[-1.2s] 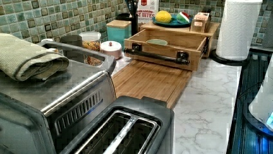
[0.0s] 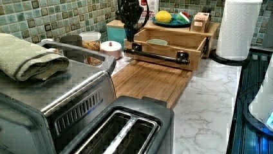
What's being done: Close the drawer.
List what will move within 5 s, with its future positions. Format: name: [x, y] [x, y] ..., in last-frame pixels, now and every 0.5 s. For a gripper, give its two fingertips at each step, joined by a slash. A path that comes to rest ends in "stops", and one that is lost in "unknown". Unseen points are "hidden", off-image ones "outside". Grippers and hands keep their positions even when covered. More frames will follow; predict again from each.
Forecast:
wooden drawer with black handle: [165, 49] [165, 49] [165, 49] [165, 49] [165, 49] [165, 49] [165, 49] [169, 46] [172, 43] [176, 41] [176, 40]
black robot gripper: [129, 41]/[132, 41] [132, 51]/[135, 51] [134, 54]/[137, 54] [135, 62]/[138, 62] [135, 67]/[138, 66] [135, 67]/[138, 67] [139, 65]/[142, 65] [146, 59]/[150, 59] [153, 53]/[157, 53] [161, 47]/[164, 47] [162, 46]/[165, 46]

